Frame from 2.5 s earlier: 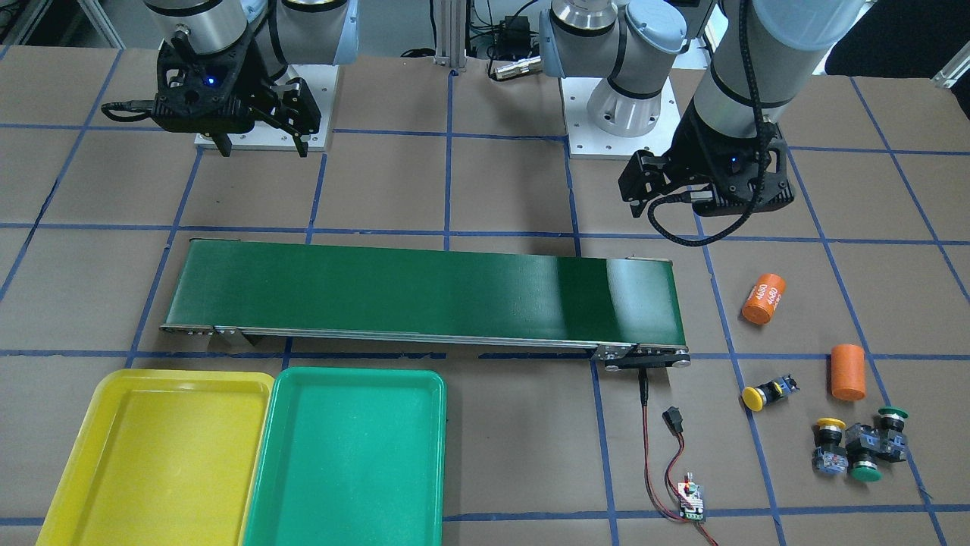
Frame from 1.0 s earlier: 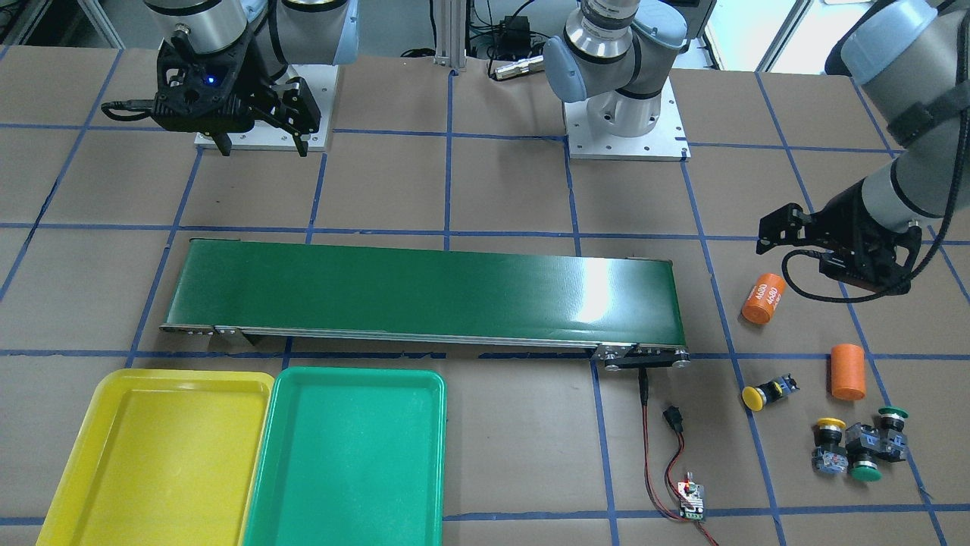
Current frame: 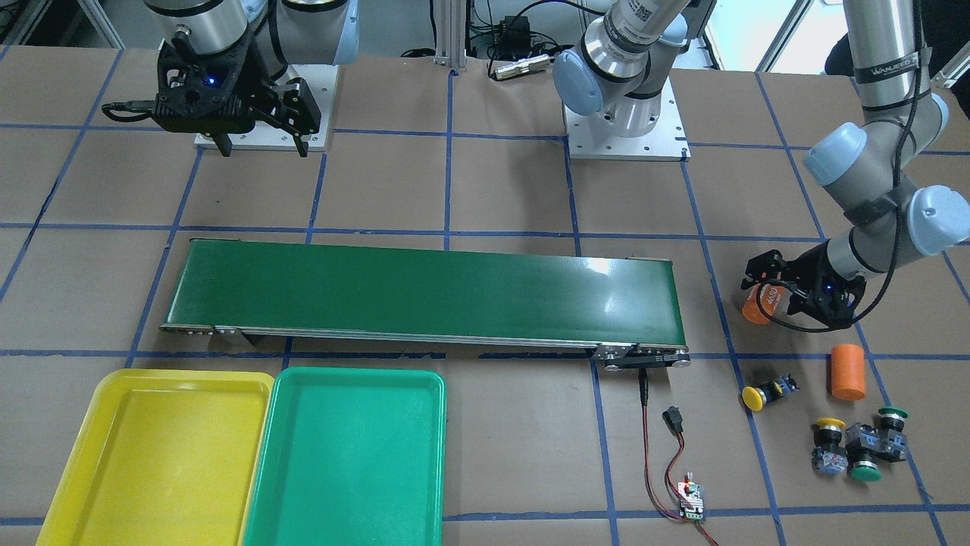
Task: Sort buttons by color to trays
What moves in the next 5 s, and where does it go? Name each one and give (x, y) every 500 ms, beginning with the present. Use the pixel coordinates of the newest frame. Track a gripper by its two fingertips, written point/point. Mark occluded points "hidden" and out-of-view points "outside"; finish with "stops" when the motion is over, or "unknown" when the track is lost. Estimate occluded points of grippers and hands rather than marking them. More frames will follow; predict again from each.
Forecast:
orange cylinder with white print: (764, 299) (730, 294) (696, 289) (665, 286) (645, 288) (626, 290) (617, 288) (609, 287) (597, 286) (585, 286) (574, 285)
yellow push button: (770, 393) (770, 393) (770, 393) (770, 393) (770, 393) (770, 393) (770, 393) (770, 393) (767, 388) (764, 383) (754, 367)
robot's left gripper: (785, 310)/(743, 287) (768, 308)/(745, 295) (751, 306)/(726, 289) (661, 291)/(642, 268) (636, 290)/(620, 267) (654, 306)/(622, 268) (774, 328)/(725, 288) (813, 378)/(769, 338) (798, 402)/(759, 358) (779, 397)/(760, 376) (759, 359)/(742, 348)

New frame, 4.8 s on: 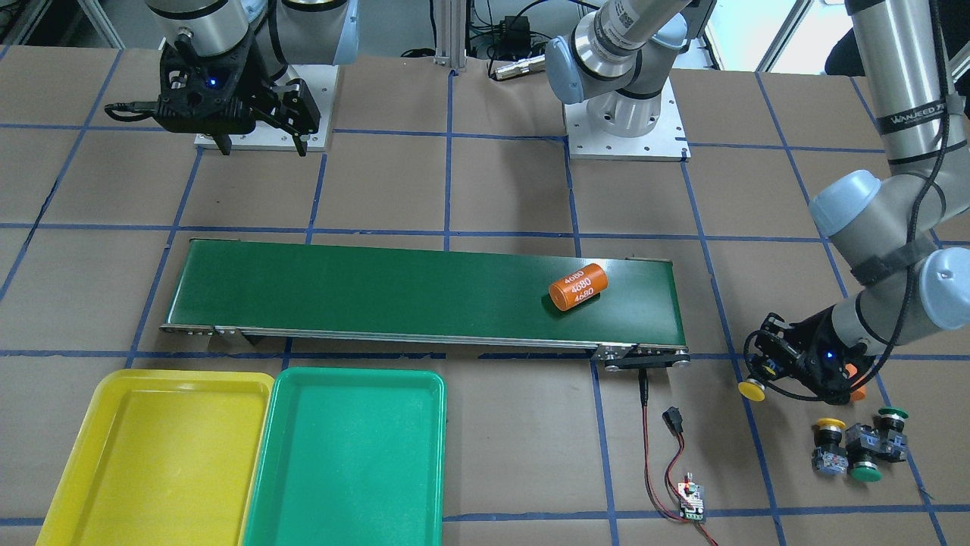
orange cylinder with white print: (577, 285) (568, 285) (556, 285) (544, 285) (532, 284) (521, 284) (510, 284) (498, 283) (486, 283) (474, 282) (463, 282)
yellow push button: (762, 379) (739, 347) (692, 327) (664, 317) (642, 309) (623, 303) (610, 302) (597, 302) (585, 301) (573, 300) (561, 300)
robot's left gripper: (769, 377)/(754, 363) (740, 333)/(722, 326) (694, 305)/(674, 302) (648, 282)/(629, 284) (630, 273)/(612, 275) (627, 289)/(607, 289) (667, 298)/(623, 296) (791, 316)/(738, 309) (849, 355)/(798, 348) (846, 381)/(799, 374) (859, 377)/(809, 371)

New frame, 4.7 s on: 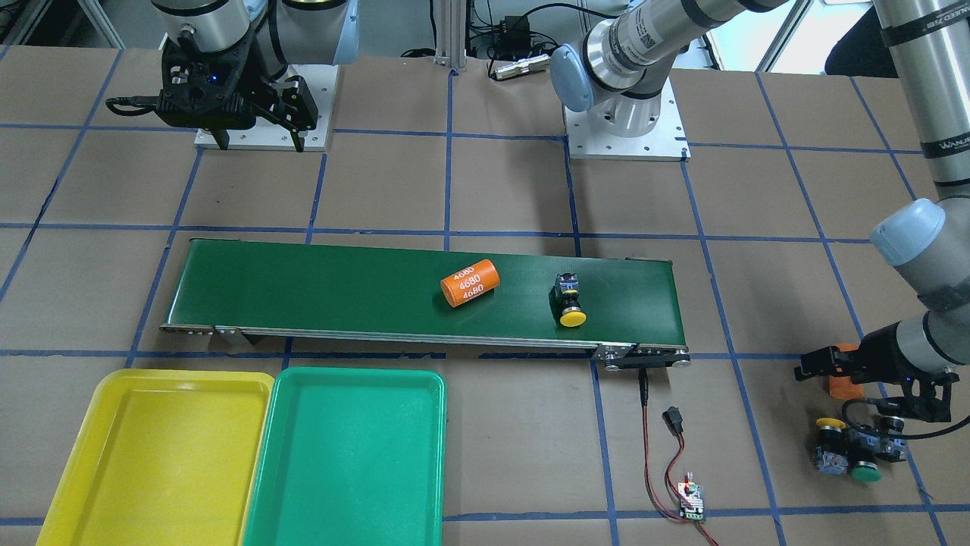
orange cylinder with white print: (470, 282) (459, 282) (448, 282) (441, 281) (427, 281) (413, 281) (402, 281) (392, 279) (381, 279) (369, 279) (359, 278)
yellow push button: (568, 300) (557, 300) (547, 299) (540, 299) (527, 298) (513, 297) (502, 297) (492, 296) (481, 296) (469, 296) (459, 295)
plain orange cylinder: (847, 372) (850, 371) (852, 370) (852, 369) (838, 354) (821, 339) (752, 318) (679, 305) (634, 301) (601, 299) (597, 299)
robot's left gripper: (844, 382)/(797, 375) (866, 375)/(815, 368) (870, 370)/(820, 362) (868, 371)/(820, 358) (854, 372)/(821, 362) (826, 342)/(800, 335) (760, 316)/(732, 303) (694, 312)/(671, 288) (648, 309)/(631, 281) (610, 316)/(598, 288) (604, 311)/(593, 284)

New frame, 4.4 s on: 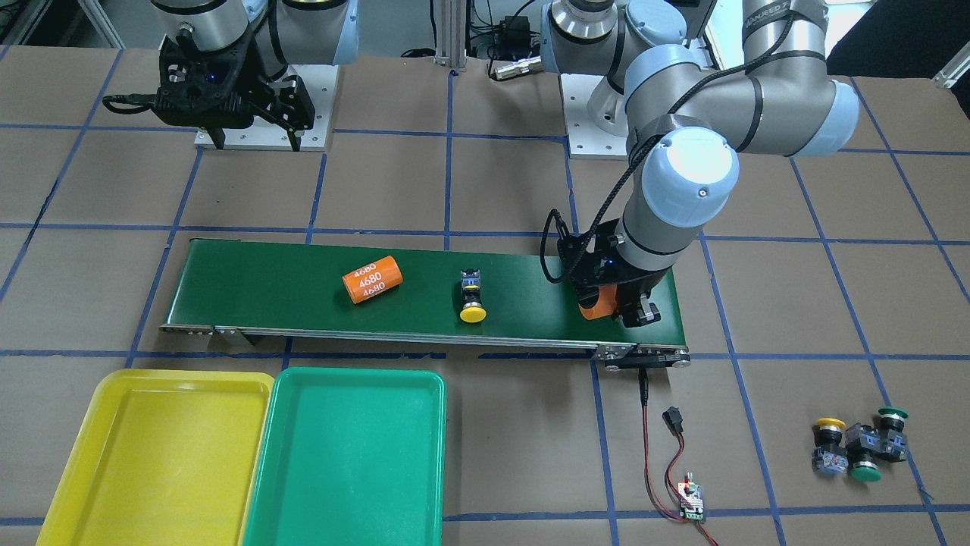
orange cylinder with white print: (371, 279) (361, 279) (350, 278) (340, 278) (331, 281) (322, 284) (310, 284) (297, 284) (286, 284) (275, 284) (264, 283)
yellow push button: (471, 296) (461, 295) (450, 295) (440, 294) (429, 293) (418, 293) (407, 293) (394, 293) (383, 292) (373, 291) (363, 291)
plain orange cylinder: (602, 299) (598, 299) (594, 299) (589, 298) (580, 296) (570, 295) (560, 294) (549, 293) (537, 293) (527, 292) (517, 291)
robot's left gripper: (616, 314)/(603, 285) (602, 313)/(591, 286) (606, 307)/(595, 282) (605, 311)/(589, 278) (635, 320)/(607, 273) (746, 329)/(700, 288) (840, 353)/(788, 319) (901, 376)/(846, 351) (929, 402)/(873, 380) (942, 434)/(886, 410) (921, 440)/(871, 416)
robot's right gripper: (295, 149)/(226, 146) (294, 149)/(225, 146) (294, 149)/(225, 146) (295, 149)/(226, 145) (296, 147)/(227, 144) (294, 164)/(225, 160) (291, 213)/(222, 208) (298, 254)/(232, 250) (332, 259)/(266, 260) (364, 263)/(301, 260) (378, 274)/(319, 272)

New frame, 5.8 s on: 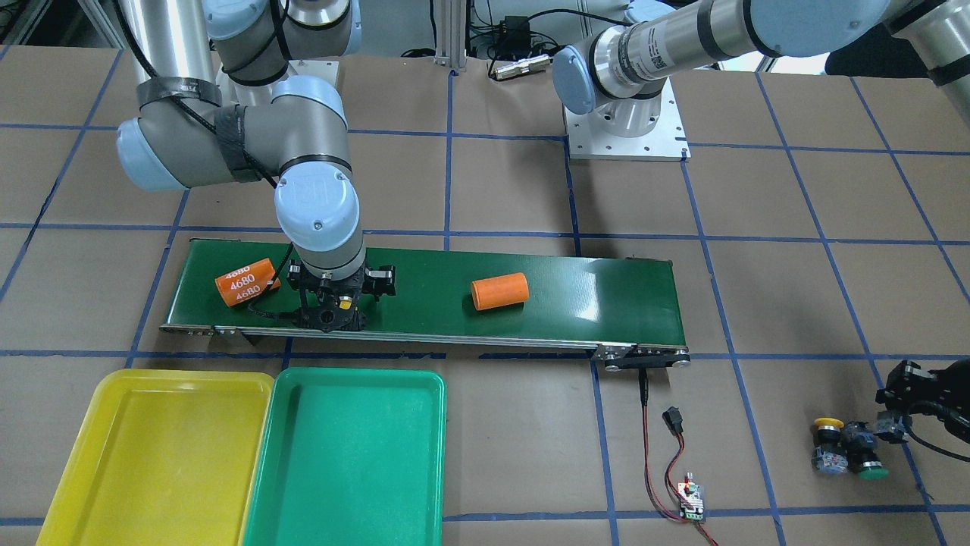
orange cylinder with white print: (246, 282) (236, 281) (227, 281) (215, 280) (203, 279) (192, 279) (171, 286) (139, 299) (108, 312) (98, 320) (96, 322)
yellow push button: (344, 294) (332, 304) (315, 317) (236, 358) (158, 399) (115, 419) (106, 426) (107, 436) (107, 445) stops
plain orange cylinder: (499, 291) (490, 290) (481, 290) (469, 289) (458, 288) (447, 288) (437, 288) (426, 287) (415, 287) (403, 287) (391, 286)
green push button: (893, 420) (820, 374) (749, 331) (697, 316) (645, 300) (619, 293) (609, 291) (599, 290) (589, 288) (577, 288) (566, 288)
robot's left gripper: (894, 410)/(877, 400) (872, 379)/(857, 362) (744, 321)/(732, 304) (664, 274)/(647, 265) (625, 266)/(607, 265) (624, 281)/(604, 281) (643, 286)/(594, 285) (727, 310)/(672, 313) (860, 372)/(805, 374) (884, 408)/(835, 414) (910, 444)/(860, 450)
robot's right gripper: (376, 293)/(321, 289) (358, 298)/(337, 296) (314, 324)/(292, 320) (197, 377)/(173, 371) (159, 415)/(135, 410) (127, 423)/(103, 419) (122, 430)/(98, 426) (127, 433)/(101, 428) (136, 438)/(89, 430) (143, 435)/(91, 426) (149, 424)/(82, 413)

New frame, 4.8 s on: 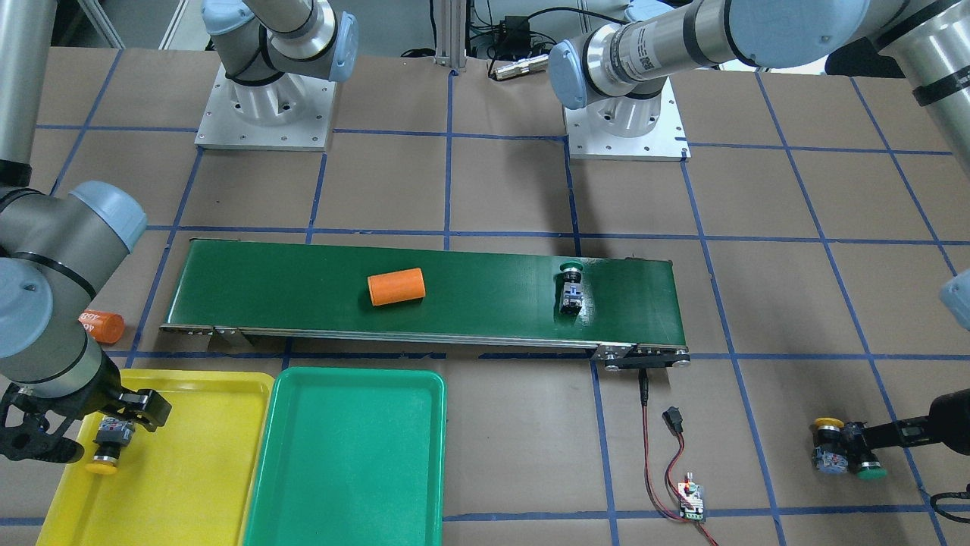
plain orange cylinder: (396, 287) (384, 286) (372, 285) (362, 284) (351, 284) (338, 284) (325, 283) (314, 283) (303, 282) (293, 281) (283, 281)
green push button: (570, 288) (559, 287) (548, 287) (538, 286) (527, 285) (514, 284) (502, 284) (492, 284) (482, 283) (473, 283) (463, 282)
green push button: (864, 450) (865, 450) (867, 450) (865, 442) (848, 423) (743, 354) (657, 301) (642, 303) (628, 305) (619, 305) (610, 305)
robot's left gripper: (906, 435)/(855, 441) (899, 448)/(850, 453) (891, 450)/(847, 454) (874, 453)/(853, 454) (845, 412)/(827, 412) (721, 326)/(703, 324) (659, 306)/(641, 304) (653, 313)/(625, 310) (739, 340)/(688, 341) (844, 425)/(791, 431) (863, 455)/(814, 461)
robot's right gripper: (152, 424)/(86, 413) (154, 416)/(88, 405) (149, 407)/(80, 396) (134, 400)/(63, 388) (135, 397)/(63, 384) (142, 397)/(70, 385) (143, 398)/(71, 386) stops

